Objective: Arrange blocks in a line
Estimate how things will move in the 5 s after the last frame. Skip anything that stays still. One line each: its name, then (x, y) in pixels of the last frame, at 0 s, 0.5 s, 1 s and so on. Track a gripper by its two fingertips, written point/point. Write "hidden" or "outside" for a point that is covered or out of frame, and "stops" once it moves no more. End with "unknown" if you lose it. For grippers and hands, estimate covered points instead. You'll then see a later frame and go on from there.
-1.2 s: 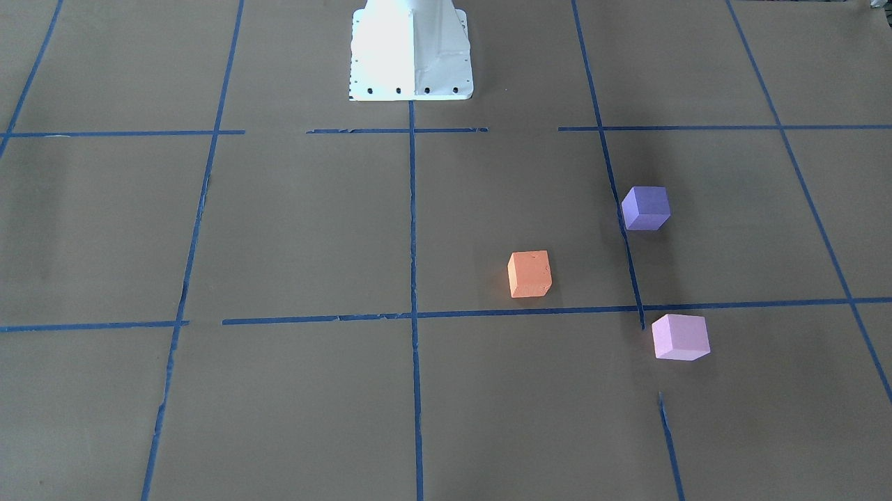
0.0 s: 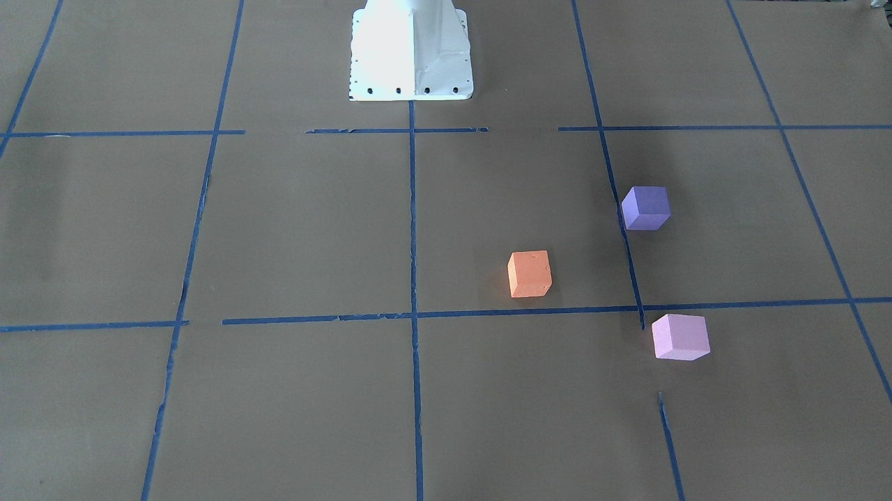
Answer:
orange block: (530, 274) (530, 274) (530, 274) (529, 275) (528, 275) (527, 276) (594, 272) (649, 268) (662, 264) stops
robot's left gripper: outside/(890, 205) (825, 261)/(771, 239) (644, 273)/(592, 262) (562, 268)/(512, 267) (551, 269)/(503, 272) (542, 268)/(503, 270) (589, 272)/(558, 272) (665, 263)/(635, 262) (671, 258)/(635, 257) (714, 262)/(665, 262) (835, 261)/(780, 256)

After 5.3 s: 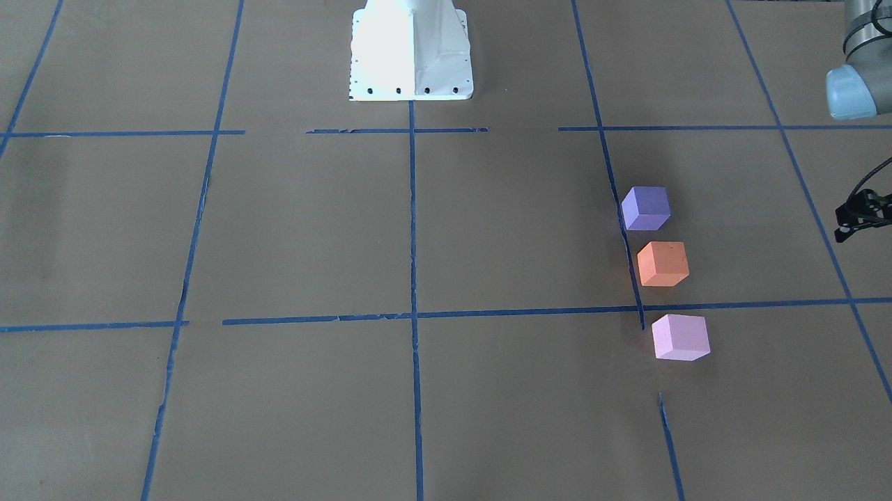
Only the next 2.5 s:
robot's left gripper: outside/(855, 230) outside stops

